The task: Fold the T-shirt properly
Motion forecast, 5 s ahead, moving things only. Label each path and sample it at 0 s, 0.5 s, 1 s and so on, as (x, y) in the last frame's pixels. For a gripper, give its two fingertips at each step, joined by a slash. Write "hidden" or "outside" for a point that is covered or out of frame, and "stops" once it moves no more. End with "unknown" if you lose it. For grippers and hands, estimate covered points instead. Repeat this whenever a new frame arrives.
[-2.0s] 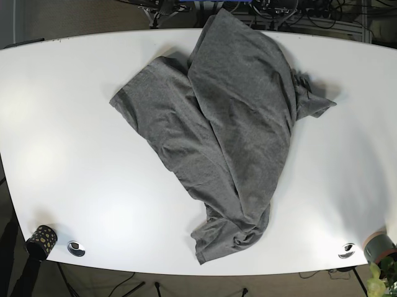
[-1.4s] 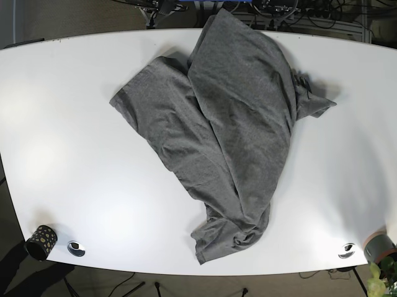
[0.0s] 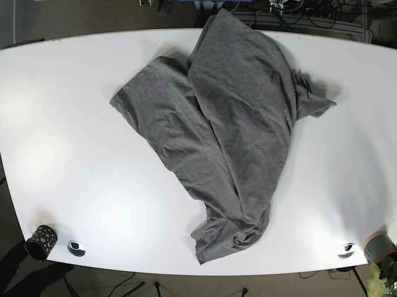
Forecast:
robot's left gripper: (285, 2)/outside outside (323, 2)/outside (349, 17)/(321, 16) (352, 37)/(324, 36) (346, 60)/(319, 59) (345, 85)/(317, 84) (365, 98)/(338, 98) (368, 90)/(342, 93) (361, 89)/(335, 91) (358, 83)/(332, 86)
robot's right gripper: outside outside outside (154, 7)/(151, 8) (153, 43)/(151, 43) (158, 78)/(143, 81) (168, 120)/(147, 124) (169, 164)/(150, 168) (178, 200)/(161, 203) (191, 197)/(176, 199) (203, 185)/(188, 188)

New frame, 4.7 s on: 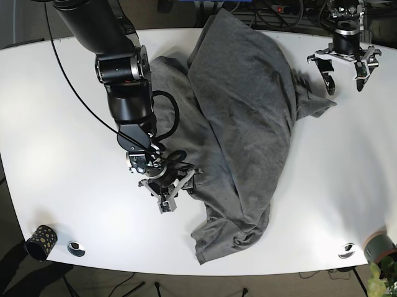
grey T-shirt: (223, 127) (223, 127) (223, 127) (223, 127) (223, 127) (224, 129) (236, 140) (254, 196) (266, 238) (255, 205) (243, 167)
robot's left gripper: (359, 85)/(333, 88) (354, 79)/(329, 81) (332, 73)/(306, 71) (316, 71)/(291, 68) (296, 76)/(275, 73) (288, 81)/(286, 80) (327, 120)/(325, 120) (368, 201)/(366, 201) (388, 253)/(386, 253) (354, 181)/(352, 181) (351, 130)/(349, 129)
robot's right gripper: (192, 192)/(176, 194) (204, 185)/(188, 188) (196, 183)/(193, 184) (195, 182)/(194, 183) (195, 181)/(194, 181) (190, 187)/(189, 188) (182, 226)/(181, 227) (174, 281)/(173, 282) outside (156, 222)/(155, 223) (151, 145)/(150, 146)

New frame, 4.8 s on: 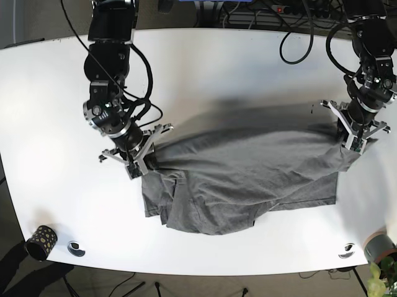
grey T-shirt: (243, 176) (242, 154) (241, 131) (240, 121) (240, 120) (239, 118) (239, 118) (239, 118) (241, 118) (246, 118) (247, 116)
robot's left gripper: (343, 144)/(341, 143) (357, 115)/(355, 114) (353, 87)/(351, 86) (349, 84)/(347, 84) (348, 84)/(347, 83) (349, 84)/(347, 83) (348, 84)/(347, 83) (348, 84)/(347, 83) (348, 84)/(347, 83) (350, 95)/(348, 94) (357, 99)/(355, 98)
robot's right gripper: (151, 170)/(149, 170) (152, 122)/(151, 123) (151, 84)/(150, 85) (156, 93)/(136, 98) (162, 145)/(135, 152) (171, 187)/(147, 190) (185, 189)/(162, 192) (205, 185)/(183, 191) (204, 182)/(203, 182) (197, 186)/(196, 186) (196, 170)/(195, 170)

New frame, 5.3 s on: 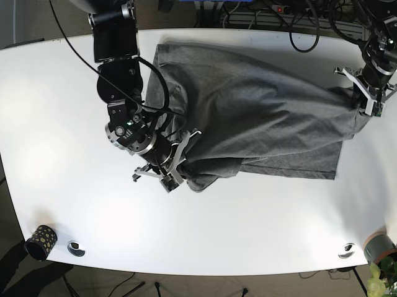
grey T-shirt: (244, 114) (230, 155) (254, 236) (246, 230) (239, 214) (242, 168) (243, 151) (244, 148) (245, 145) stops
robot's left gripper: (360, 110)/(358, 110) (359, 174)/(357, 173) (387, 252)/(385, 252) outside (342, 211)/(340, 209) (319, 131)/(317, 130) (328, 101)/(326, 100) (343, 114)/(327, 103) (380, 152)/(352, 142) (389, 153)/(366, 152) (373, 147)/(351, 147)
robot's right gripper: (185, 178)/(184, 179) (160, 239)/(158, 240) outside outside (125, 237)/(124, 238) (119, 159)/(118, 159) (127, 129)/(126, 129) (130, 121)/(129, 121) (130, 122)/(129, 122) (131, 122)/(129, 122) (130, 128)/(129, 129)

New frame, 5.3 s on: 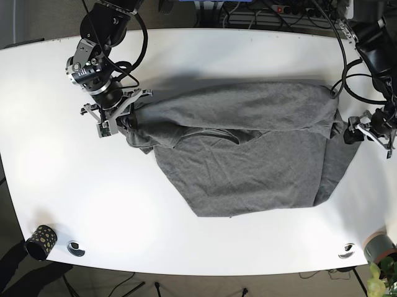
grey T-shirt: (245, 142) (246, 142) (246, 142) (250, 160) (243, 187) (243, 232) (247, 220) (257, 159) (269, 131) (267, 118) (261, 111)
robot's left gripper: (370, 141)/(349, 143) (365, 141)/(345, 144) (341, 148)/(340, 148) (367, 169)/(366, 169) (383, 210)/(383, 210) outside outside outside outside outside outside
robot's right gripper: (130, 128)/(129, 128) (137, 132)/(136, 132) (137, 132)/(136, 132) (121, 164)/(120, 165) (101, 222)/(100, 223) outside (96, 257)/(95, 257) (113, 178)/(111, 178) (129, 128)/(128, 128) (133, 108)/(132, 108) (129, 90)/(128, 90)

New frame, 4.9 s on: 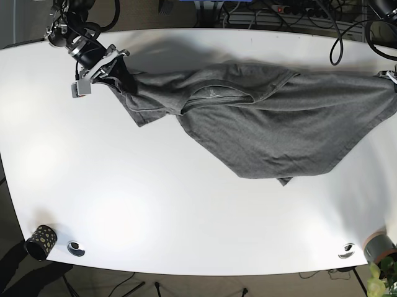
grey T-shirt: (262, 112) (256, 107) (256, 107) (256, 107) (256, 107) (254, 107) (252, 107) (248, 109) stops
robot's left gripper: outside outside (396, 107)/(396, 107) outside/(396, 107) outside (395, 121)/(378, 117) (382, 176)/(355, 169) (345, 213)/(318, 203) (339, 206)/(314, 199) (283, 216)/(260, 207) (277, 201)/(253, 193)
robot's right gripper: (130, 93)/(129, 93) (135, 63)/(118, 70) (99, 69)/(87, 68) (110, 65)/(101, 62) (106, 72)/(106, 72) (104, 73)/(104, 73) (103, 78)/(102, 78) (103, 85)/(102, 85) (102, 89)/(102, 89) stops

